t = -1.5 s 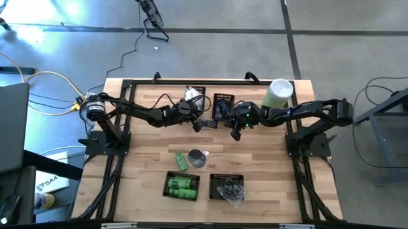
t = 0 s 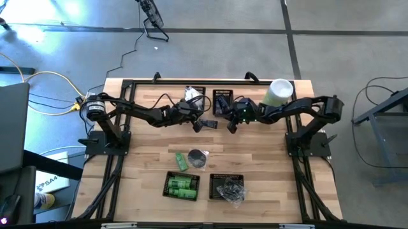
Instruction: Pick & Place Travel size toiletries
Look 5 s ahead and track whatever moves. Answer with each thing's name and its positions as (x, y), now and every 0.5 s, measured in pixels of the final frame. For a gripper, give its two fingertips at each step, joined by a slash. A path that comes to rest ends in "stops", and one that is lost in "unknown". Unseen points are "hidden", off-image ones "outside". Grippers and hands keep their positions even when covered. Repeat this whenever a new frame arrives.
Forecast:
robot's left gripper: (203, 112)/(203, 112) (203, 112)/(203, 112) (203, 112)/(203, 112) (202, 116)/(202, 116) (200, 118)/(200, 118) (199, 117)/(199, 117) (200, 118)/(200, 118) (201, 121)/(201, 121) (203, 122)/(203, 122) (200, 123)/(200, 123) (203, 122)/(203, 122)
robot's right gripper: (224, 117)/(224, 117) (222, 115)/(222, 115) (220, 118)/(220, 118) (219, 121)/(219, 121) (219, 121)/(219, 121) (219, 121)/(219, 121) (219, 121)/(219, 121) (219, 122)/(219, 122) (218, 124)/(218, 124) stops

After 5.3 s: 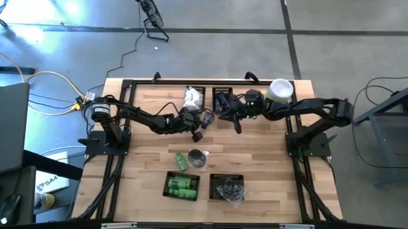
robot's left gripper: (203, 122)/(203, 122) (202, 120)/(204, 124) (207, 118)/(210, 125) stops
robot's right gripper: (218, 118)/(218, 118) (228, 98)/(228, 98) (232, 98)/(232, 98) (231, 100)/(231, 100) stops

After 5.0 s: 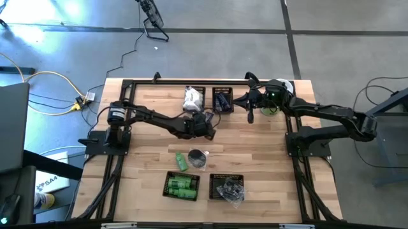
dark plastic-wrapped toiletry packet: (207, 119) (209, 118) (210, 118) (210, 118) (210, 118) (210, 118) (210, 118) (211, 118) (212, 118) (212, 118) (215, 114)
robot's left gripper: (201, 122)/(208, 125) (202, 124)/(208, 127) (201, 123)/(208, 127) (201, 121)/(207, 126) (201, 122)/(207, 126) (202, 122)/(207, 126) (202, 123)/(206, 126) (202, 124)/(206, 127) (203, 120)/(207, 124) (202, 122)/(206, 126) (207, 117)/(211, 121)

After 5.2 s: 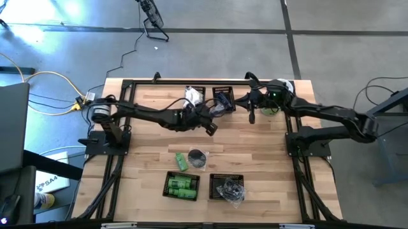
dark plastic-wrapped toiletry packet: (217, 111) (222, 100) (224, 100) (225, 100) (227, 99) (227, 98) (228, 98) (228, 98) (227, 98) (226, 97) (225, 100)
robot's left gripper: (209, 113)/(213, 116) (217, 102)/(221, 105) (219, 103)/(223, 106) (220, 103)/(223, 106) (221, 102)/(224, 105) stops

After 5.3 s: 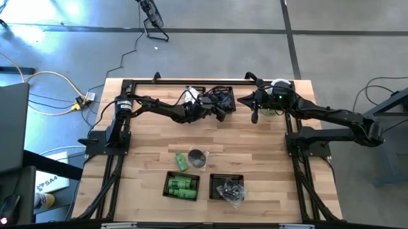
robot's left gripper: (219, 99)/(225, 104) (220, 100)/(225, 104) (216, 101)/(222, 106) (218, 102)/(223, 110) (198, 107)/(202, 114) (196, 111)/(199, 119) (196, 112)/(199, 120) (192, 117)/(194, 125) (185, 115)/(187, 123) (181, 123)/(183, 131) (176, 132)/(181, 135)

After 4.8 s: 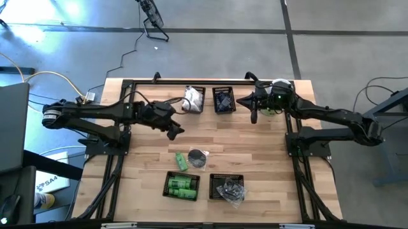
robot's left gripper: (180, 125)/(184, 130) (174, 138)/(181, 139) (181, 143)/(188, 145) (176, 152)/(184, 152) (175, 153)/(183, 152) (172, 153)/(180, 152) (175, 154)/(183, 153) (176, 153)/(184, 152) (180, 150)/(188, 149) (182, 145)/(188, 145) (183, 138)/(188, 139)
robot's right gripper: (236, 101)/(236, 101) (235, 97)/(235, 97) (235, 106)/(235, 106) (236, 109)/(236, 109) stops

